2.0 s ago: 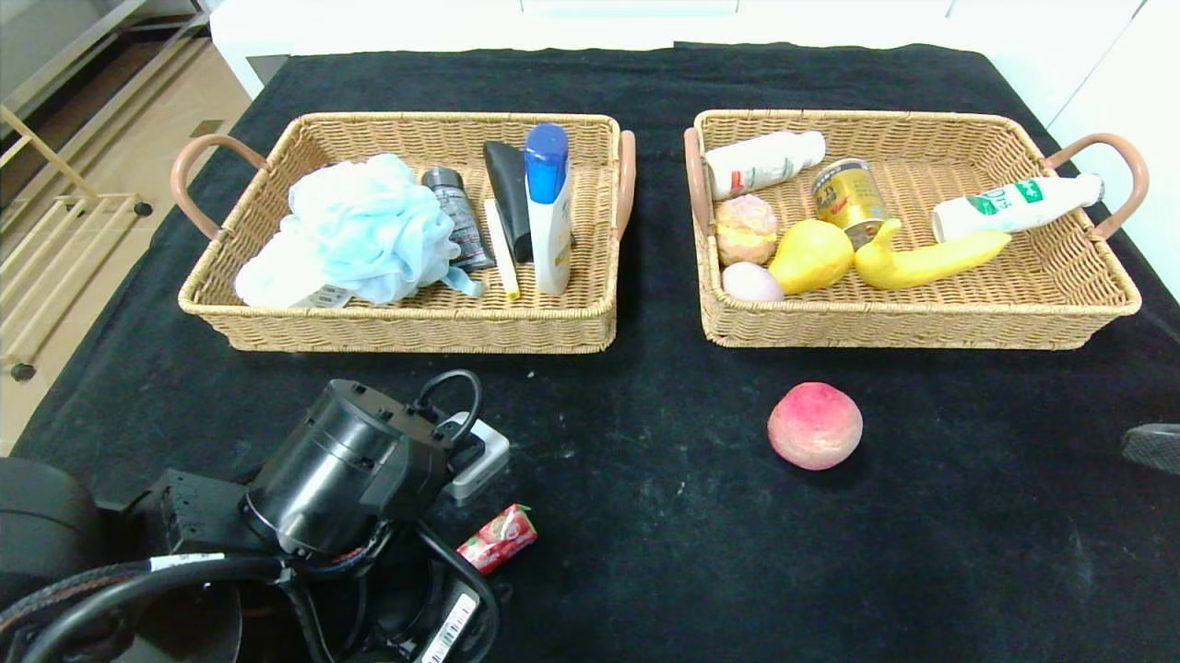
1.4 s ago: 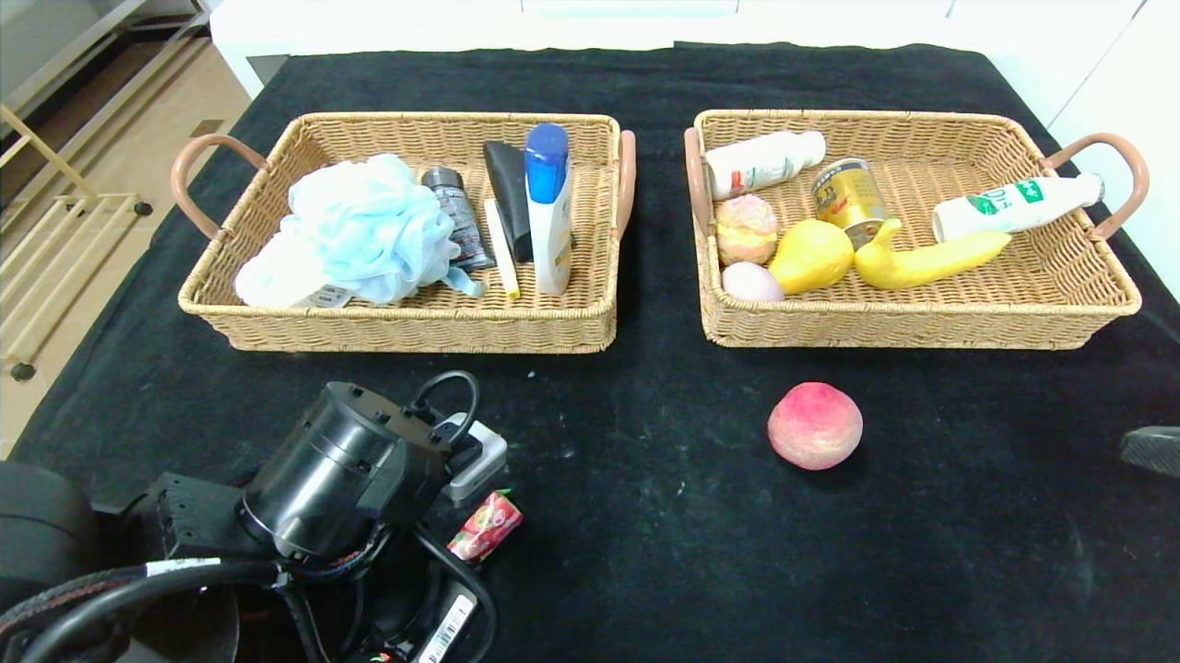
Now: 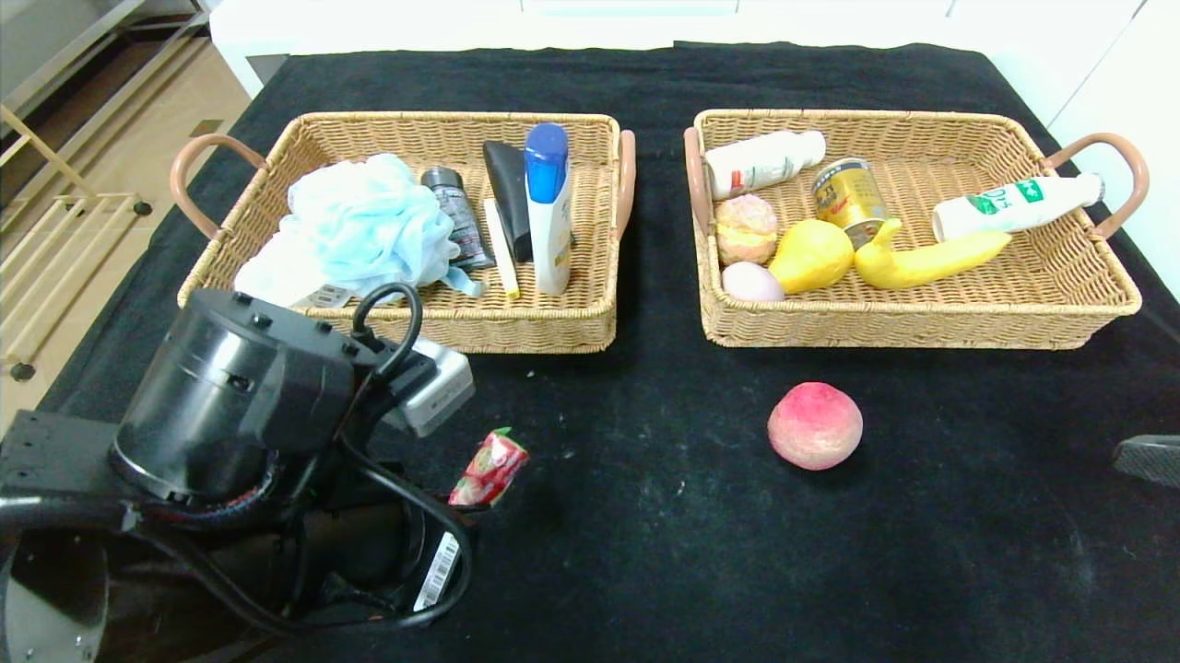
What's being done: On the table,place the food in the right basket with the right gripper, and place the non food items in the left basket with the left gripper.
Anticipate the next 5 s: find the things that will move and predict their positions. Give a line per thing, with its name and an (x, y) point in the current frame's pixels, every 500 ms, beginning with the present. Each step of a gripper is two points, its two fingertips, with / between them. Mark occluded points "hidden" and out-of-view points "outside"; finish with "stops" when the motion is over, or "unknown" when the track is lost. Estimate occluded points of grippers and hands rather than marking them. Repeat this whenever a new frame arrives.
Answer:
red Hi-Chew candy pack: (459, 521) (564, 442) (645, 442) (682, 455) (698, 454) stops
robot's left gripper: (461, 502)/(478, 511) (566, 417)/(585, 421) (654, 420)/(673, 422) (683, 440)/(702, 443) (698, 434)/(716, 436) (696, 432)/(719, 436) (670, 429)/(747, 442) (641, 423)/(741, 448) (609, 388)/(715, 437) (552, 394)/(656, 468) (481, 419)/(575, 522)
robot's right gripper: outside/(1123, 455) outside/(1114, 457) outside/(1111, 461) outside/(1110, 461) outside/(1115, 457) outside/(1119, 455) outside/(1120, 456) outside/(1130, 450) outside/(1097, 447) (1031, 636)/(1051, 450) (994, 621)/(1027, 452)

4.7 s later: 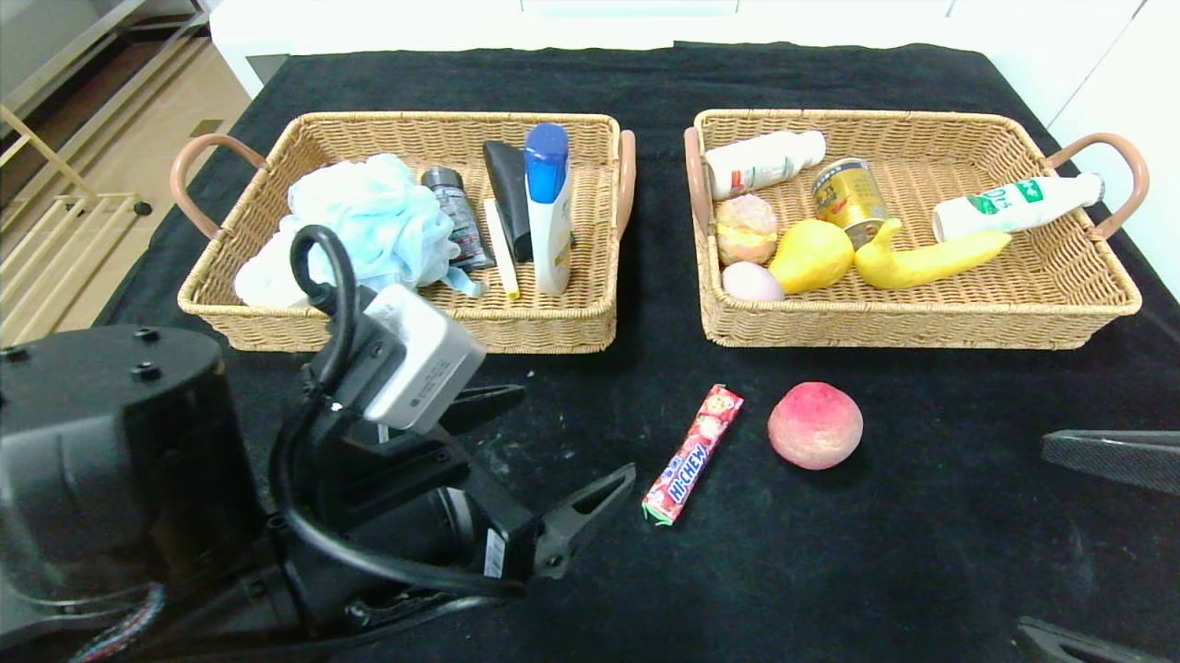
robot's left gripper: (522, 395)/(624, 475) (473, 427)/(565, 539) (455, 425)/(547, 542) (432, 413)/(526, 541) (428, 409)/(523, 537) (430, 411)/(525, 541) (432, 414)/(527, 544) (438, 420)/(533, 558) (440, 423)/(534, 563) (440, 425)/(534, 565) (446, 434)/(539, 581)
robot's right gripper: (1025, 627)/(1049, 447) (973, 615)/(1012, 455) (931, 566)/(985, 446) (841, 429)/(958, 398) (799, 402)/(925, 398) (768, 409)/(886, 408) (766, 412)/(880, 414) (758, 424)/(868, 425) (766, 426)/(858, 428) (770, 431)/(845, 432) (767, 436)/(841, 436)

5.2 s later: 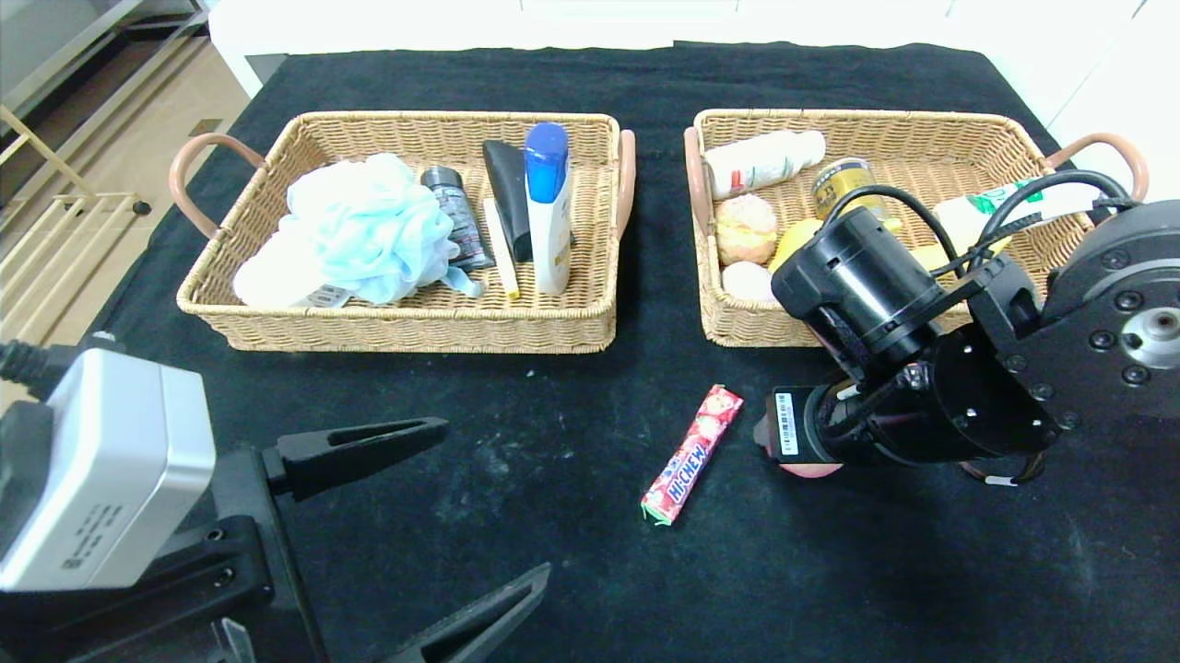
pink peach: (809, 435) (857, 386) (959, 317) (986, 232) (973, 197) (945, 207) (926, 221) stops
yellow banana: (927, 260) (927, 260) (927, 260) (927, 260) (927, 260) (931, 262) (936, 269) (940, 277) (936, 282) hidden hidden
robot's right gripper: (770, 434)/(844, 434) (812, 387)/(891, 382) (916, 317)/(999, 311) (945, 233)/(1029, 230) (935, 193)/(1011, 198) (910, 206)/(987, 211) (897, 210)/(989, 216) (897, 226)/(1000, 231) (881, 256)/(1000, 259) (818, 328)/(944, 338) (731, 382)/(855, 388)

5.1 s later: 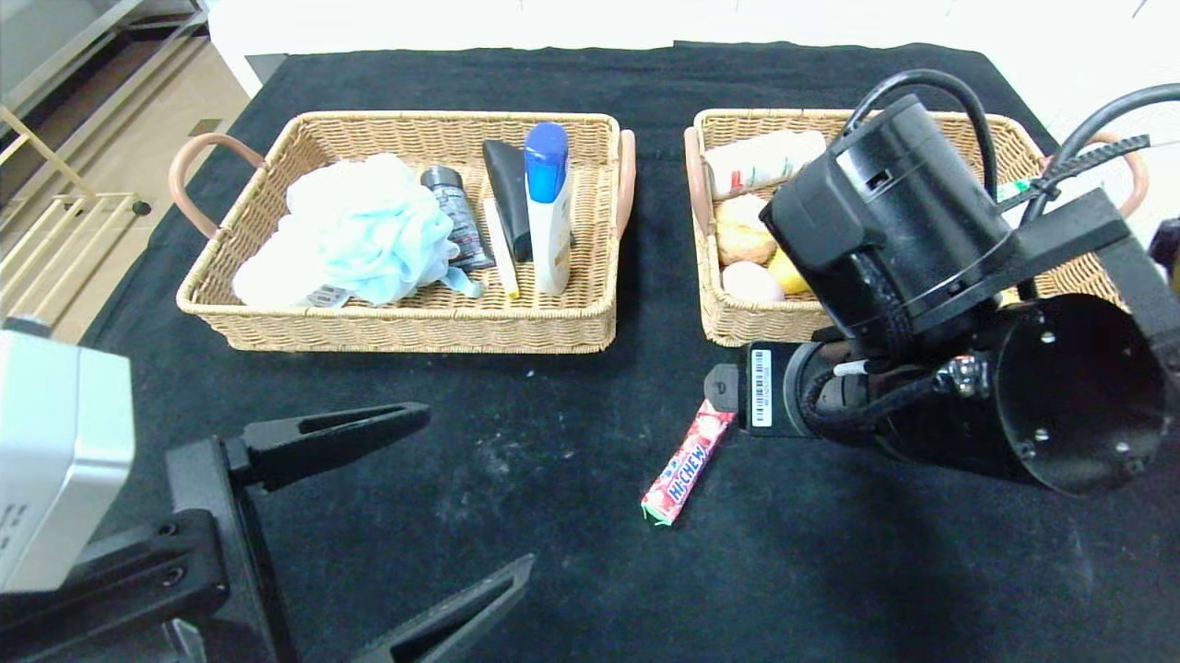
red Hi-Chew candy pack: (693, 455) (693, 455) (693, 455) (693, 455) (695, 456) (698, 462) (712, 450) (774, 396) (836, 342) (847, 257) (822, 185)
robot's left gripper: (427, 418)/(522, 572) (391, 388)/(490, 555) (361, 392)/(455, 576) (356, 395)/(450, 590) (361, 400)/(453, 596) (364, 402)/(456, 599) stops
robot's right gripper: (716, 386)/(839, 391) (683, 399)/(801, 407) (653, 418)/(763, 425) (647, 435)/(755, 442) (675, 442)/(724, 445) (693, 448)/(711, 449) (691, 452)/(709, 453) (741, 418)/(761, 418) (821, 341)/(843, 339) (853, 239)/(874, 238) (810, 175)/(830, 174)

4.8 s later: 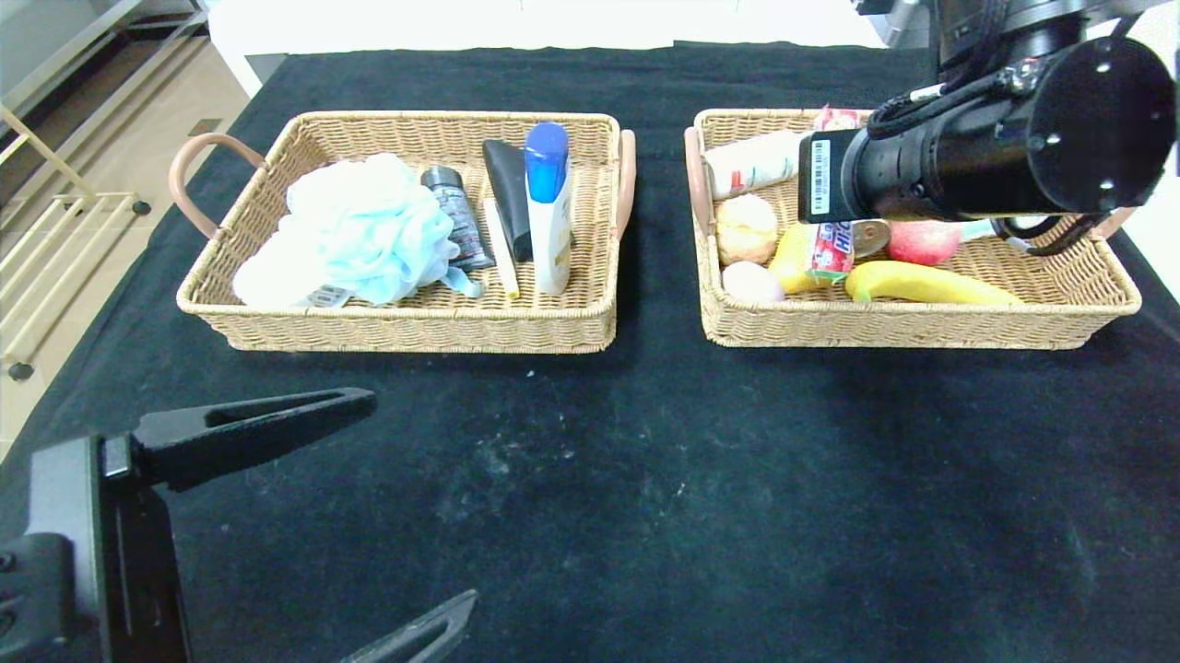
red Hi-Chew candy pack: (833, 193) (806, 173) (789, 173) (786, 181) (784, 190) (782, 201) (776, 219) stops
robot's left gripper: (371, 407)/(462, 610) (368, 404)/(459, 606) (364, 402)/(456, 605) (361, 400)/(453, 604) (363, 403)/(455, 606) (368, 408)/(460, 609) (370, 406)/(463, 602) (332, 377)/(442, 519) (188, 430)/(300, 546) outside outside
robot's right gripper: (823, 187)/(843, 186) (799, 167)/(817, 166) (781, 169)/(799, 168) (770, 181)/(805, 179) (749, 184)/(825, 180) (743, 181)/(837, 176) (760, 226)/(867, 212) (845, 297)/(964, 263) (1108, 452)/outside outside outside

